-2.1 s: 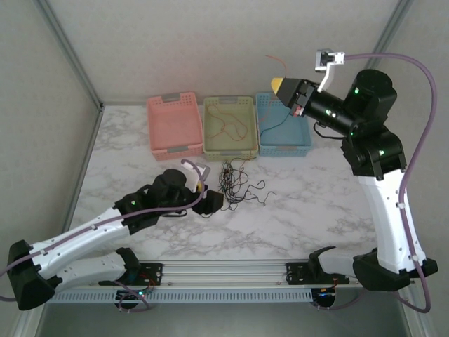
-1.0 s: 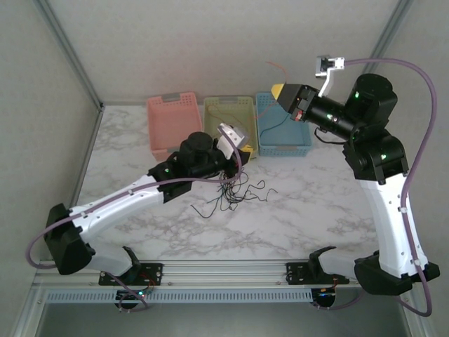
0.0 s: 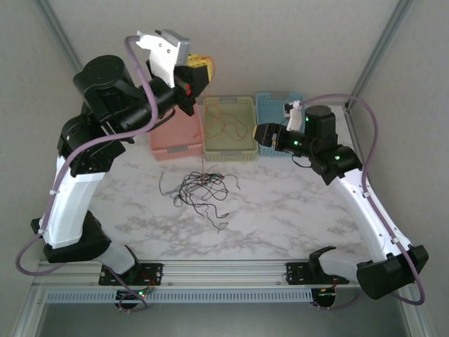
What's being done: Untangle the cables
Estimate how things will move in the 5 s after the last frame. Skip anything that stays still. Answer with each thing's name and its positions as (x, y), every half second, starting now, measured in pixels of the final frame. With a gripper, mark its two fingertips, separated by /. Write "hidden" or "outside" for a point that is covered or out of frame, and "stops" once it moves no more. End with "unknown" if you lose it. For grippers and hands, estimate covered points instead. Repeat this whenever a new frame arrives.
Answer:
orange cable: (203, 123) (201, 114) (207, 129) (204, 131) (201, 132) (192, 133) (167, 130) (123, 134) (94, 131) (156, 108) (217, 85)
teal cable: (184, 188) (194, 159) (197, 190) (198, 190) stops
short black cable: (209, 200) (206, 176) (216, 201) (218, 197) (220, 194) (220, 190) (218, 186) (217, 182) stops
tangle of black cables: (200, 191) (207, 161) (211, 192) (212, 190) (212, 189) (212, 188) (211, 188) (214, 191) (217, 192) stops
robot's left gripper: (204, 60)/(204, 61) (204, 68)/(204, 69) (206, 76)/(206, 76) (196, 73)/(197, 73) (192, 71)/(192, 71) (177, 67)/(178, 67) (132, 58)/(132, 58) (76, 57)/(76, 58) (18, 63)/(19, 63) (158, 48)/(159, 49) (196, 23)/(196, 23)
robot's right gripper: (254, 130)/(265, 133) (232, 167)/(243, 165) (227, 156)/(237, 152) (230, 175)/(241, 170) (225, 187)/(237, 183) (213, 183)/(225, 179) (208, 184)/(217, 181) (213, 188)/(219, 186) (214, 187)/(224, 185) (225, 173)/(238, 168) (244, 191)/(257, 186)

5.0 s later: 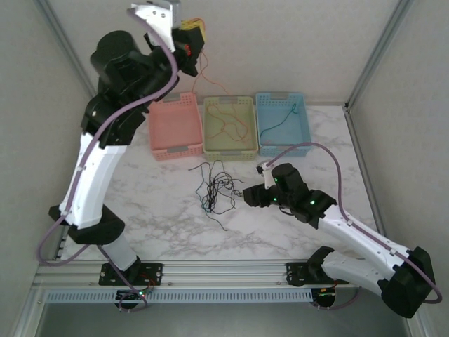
orange cable: (217, 85) (223, 84) (229, 82) (223, 86) (224, 92) (226, 120) (229, 130) stops
robot's left gripper: (195, 23)/(196, 23) (214, 22)/(215, 22) (224, 20)/(224, 20) (222, 23)/(223, 23) (217, 15)/(217, 15) (235, 56)/(236, 56) (229, 95)/(241, 96) (206, 99)/(223, 98) (163, 158)/(182, 154) (153, 182)/(170, 177) (152, 183)/(170, 178)
robot's right gripper: (244, 191)/(257, 186) (248, 195)/(261, 190) (249, 197)/(262, 192) (249, 197)/(262, 192) (249, 198)/(262, 193) (249, 197)/(262, 193) (249, 198)/(262, 193) (246, 200)/(259, 196) (230, 191)/(240, 188) (223, 198)/(232, 196) (227, 199)/(228, 199)

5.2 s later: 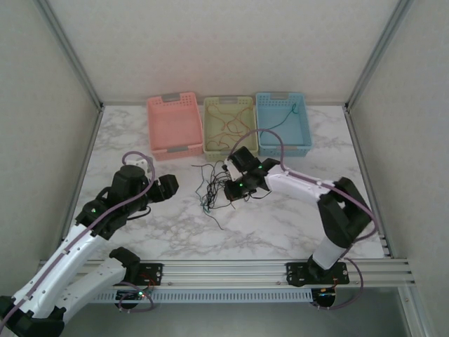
teal cable: (201, 192) (201, 193) (201, 193) (204, 194) (206, 196) (192, 186) (169, 174) (161, 166) (160, 163) (167, 170) (166, 169)
short black cable: (219, 180) (227, 188) (230, 190) (232, 191) (233, 192) (244, 192) (263, 187) (271, 183) (272, 172) (259, 139) (250, 167)
tangle of black cables: (218, 190) (220, 191) (221, 191) (222, 192) (222, 192) (226, 195) (234, 201) (234, 208) (235, 207) (240, 211) (242, 220)
robot's left gripper: (153, 183)/(171, 178) (167, 196)/(183, 190) (177, 200)/(193, 193) (190, 202)/(202, 196) (202, 198)/(206, 197) (189, 184)/(189, 184) (164, 177)/(164, 177) (156, 169)/(156, 168) (156, 168)/(156, 168) (163, 174)/(163, 174) (160, 173)/(160, 173)
robot's right gripper: (227, 195)/(227, 195) (233, 197)/(234, 196) (235, 193)/(236, 193) (237, 195)/(238, 195) (239, 195)/(239, 195) (250, 190)/(250, 189) (266, 175)/(266, 175) (275, 173)/(276, 173) (277, 161)/(278, 161) (277, 123)/(277, 123) (252, 152)/(252, 152)

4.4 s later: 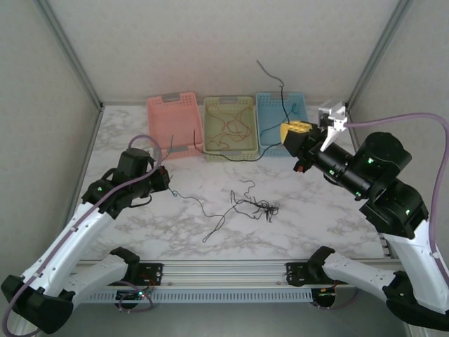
teal cable: (167, 171) (166, 169) (157, 175) (154, 178) (154, 180) (154, 180) (156, 180) (168, 179) (178, 180) (180, 178) (181, 173)
short black cable: (261, 133) (252, 161) (222, 137) (186, 116) (173, 126) (176, 130) stops
tangle of black cables: (240, 209) (242, 218) stops
robot's left gripper: (162, 174)/(163, 174) (161, 172)/(161, 172) (151, 180)/(151, 180) (148, 181)/(148, 181) (147, 183)/(148, 183) (147, 183)/(147, 183) (150, 183)/(150, 183) (163, 179)/(163, 179) (174, 178)/(174, 178) (176, 179)/(176, 179) (174, 175)/(174, 175)
robot's right gripper: (281, 124)/(281, 124) (256, 154)/(256, 154) (227, 128)/(227, 128) (189, 93)/(190, 93) (176, 107)/(177, 107) (171, 125)/(176, 123) (173, 130)/(184, 124) (193, 129)/(204, 124) (183, 146)/(193, 142) (186, 143)/(186, 143) (193, 135)/(194, 135)

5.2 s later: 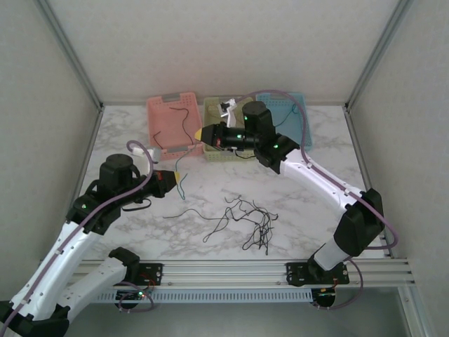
teal cable: (182, 171) (200, 157) (218, 144) (236, 133) (254, 130) (272, 126) (278, 123) stops
robot's left gripper: (174, 173)/(174, 173) (175, 167)/(175, 167) (166, 177)/(181, 176) (156, 180)/(174, 179) (153, 182)/(172, 180) (154, 184)/(172, 182) (154, 186)/(173, 183) (164, 203)/(182, 198) stops
robot's right gripper: (197, 135)/(197, 135) (201, 126)/(201, 126) (221, 109)/(221, 109) (259, 96)/(259, 96) (292, 92)/(292, 92) (280, 92)/(289, 93) (278, 88)/(294, 92) (249, 161)/(263, 162) (225, 204)/(237, 202) (221, 213)/(232, 210) (226, 204)/(226, 204)

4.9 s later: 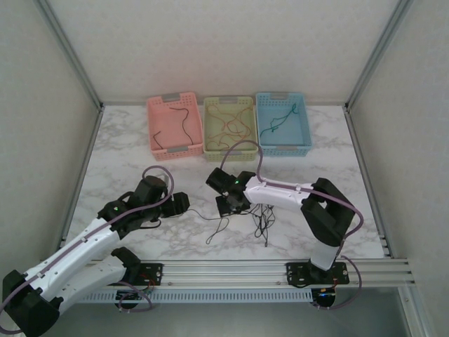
tangle of black cables: (242, 218) (234, 209) (237, 197) (230, 195) (230, 194) (229, 193) (233, 187) (225, 192) (219, 189) (216, 184) (220, 192)
robot's left gripper: (164, 203)/(183, 198) (168, 200)/(186, 196) (186, 193)/(201, 192) (196, 175)/(213, 178) (198, 188)/(214, 191) (205, 187)/(205, 187) (164, 175)/(164, 175) (131, 175)/(131, 175) (104, 169)/(104, 169) (96, 171)/(96, 171) (131, 174)/(132, 174)
robot's right gripper: (227, 209)/(228, 209) (227, 185)/(227, 185) (236, 177)/(236, 177) (228, 173)/(228, 173) (225, 174)/(226, 174) (225, 175)/(226, 175) (264, 161)/(264, 161) (278, 172)/(278, 172) (294, 169)/(294, 169) (315, 161)/(315, 161) (280, 162)/(280, 162)

